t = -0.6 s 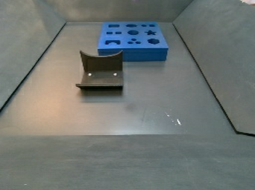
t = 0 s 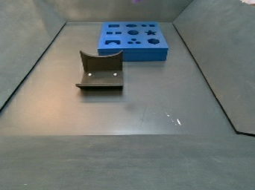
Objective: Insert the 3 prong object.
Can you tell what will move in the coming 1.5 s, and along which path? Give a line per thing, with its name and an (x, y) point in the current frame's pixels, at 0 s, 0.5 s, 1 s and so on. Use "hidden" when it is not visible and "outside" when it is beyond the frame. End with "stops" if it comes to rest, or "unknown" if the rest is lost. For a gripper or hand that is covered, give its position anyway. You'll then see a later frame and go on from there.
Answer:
purple three-prong peg: (136, 1) (140, 6) (142, 14) (138, 19)

